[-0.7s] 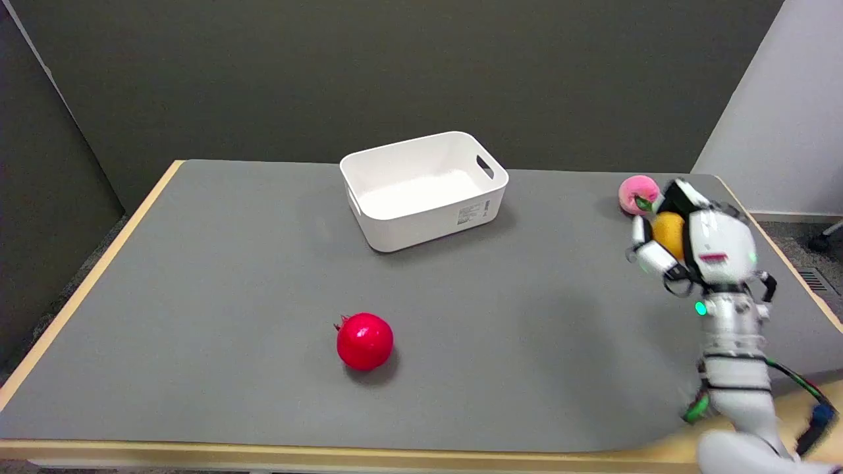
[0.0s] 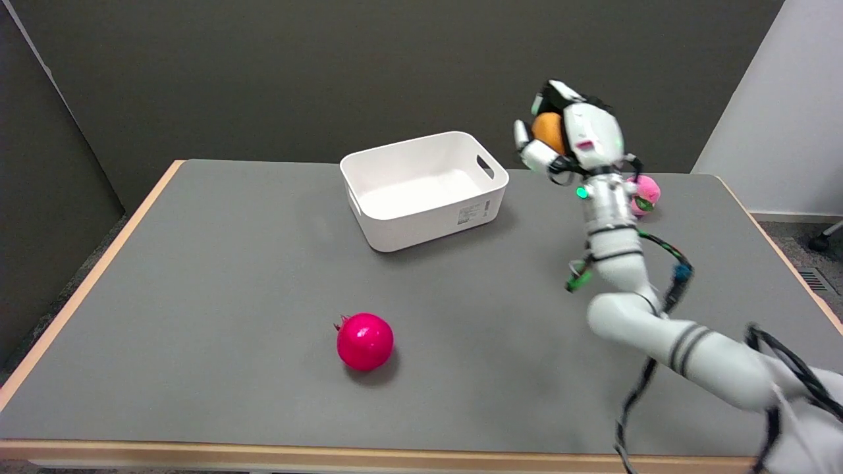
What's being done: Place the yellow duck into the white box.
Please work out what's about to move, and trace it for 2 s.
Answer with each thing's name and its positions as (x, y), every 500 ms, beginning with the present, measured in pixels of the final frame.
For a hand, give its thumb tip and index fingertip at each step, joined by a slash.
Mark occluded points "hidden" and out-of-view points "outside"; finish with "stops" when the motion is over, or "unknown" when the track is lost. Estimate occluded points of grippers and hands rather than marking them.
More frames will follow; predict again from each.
yellow-orange toy duck: (551, 133) (487, 119) (431, 117) (406, 163) (381, 209)
right white robot hand: (519, 124)/(535, 111) (457, 115)/(472, 104) (406, 107)/(423, 95) (401, 105)/(429, 78) (395, 103)/(435, 61)

